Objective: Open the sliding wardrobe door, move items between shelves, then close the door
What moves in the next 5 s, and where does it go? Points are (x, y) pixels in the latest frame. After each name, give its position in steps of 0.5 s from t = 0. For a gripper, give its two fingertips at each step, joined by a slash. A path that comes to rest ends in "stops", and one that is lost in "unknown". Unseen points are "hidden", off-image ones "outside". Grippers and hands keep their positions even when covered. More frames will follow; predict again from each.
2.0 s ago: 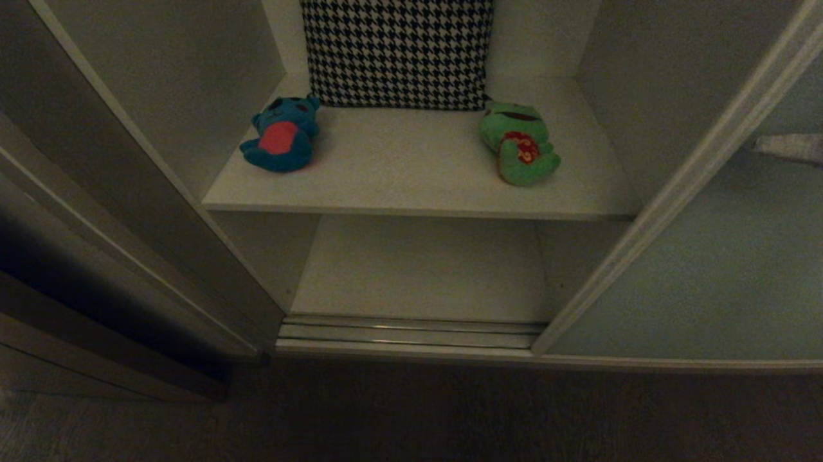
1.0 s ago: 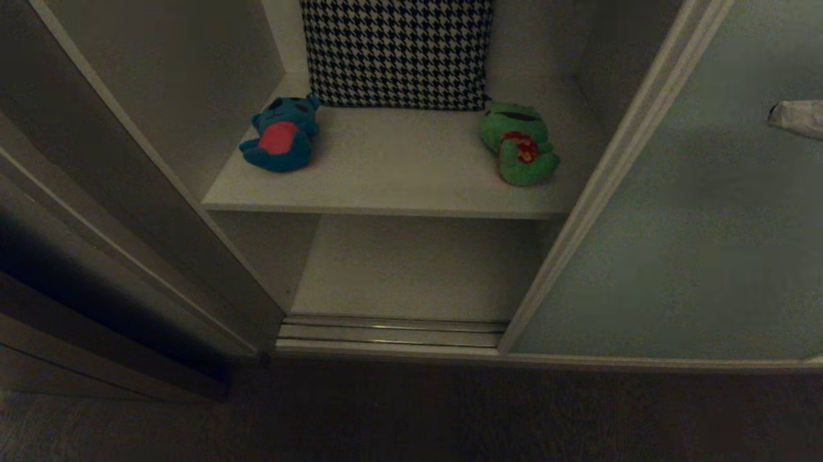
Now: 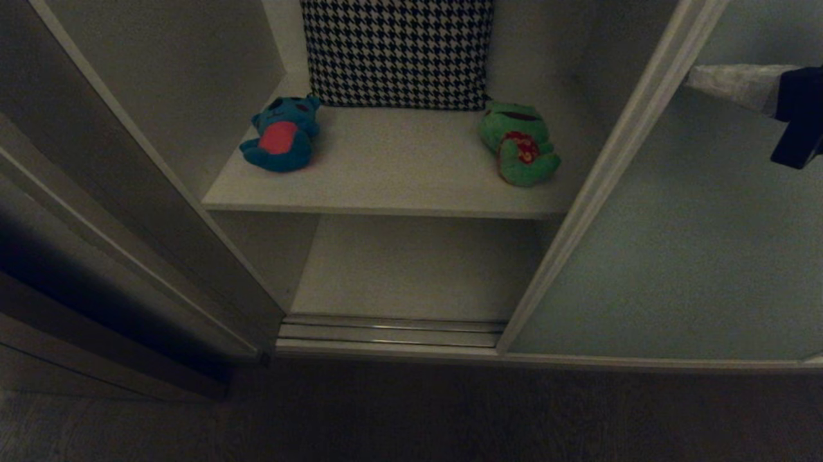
frosted green sliding wardrobe door: (694, 207) (688, 203) (662, 191) (617, 181) (571, 171) (525, 164) (488, 159) (468, 156) (454, 154) (448, 153) (447, 153)
robot's right gripper: (697, 57)/(698, 57) (665, 60)/(667, 59) (578, 60)/(579, 60) (497, 57)/(498, 57) (621, 59)/(622, 59) outside outside outside outside outside outside

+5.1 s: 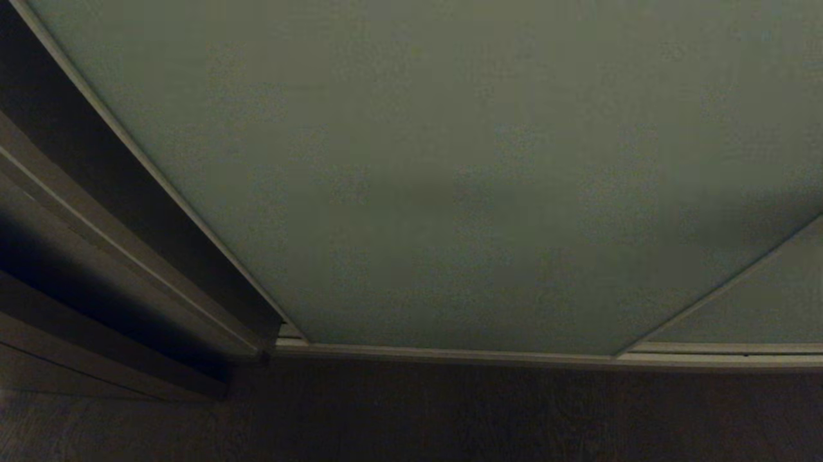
frosted green sliding wardrobe door: (447, 153) (442, 152) (430, 150) (415, 148) stops
robot's right gripper: outside outside outside outside (818, 150)/(819, 150) (812, 166)/(812, 166) (802, 239)/(803, 239) (797, 303)/(798, 303) outside outside outside

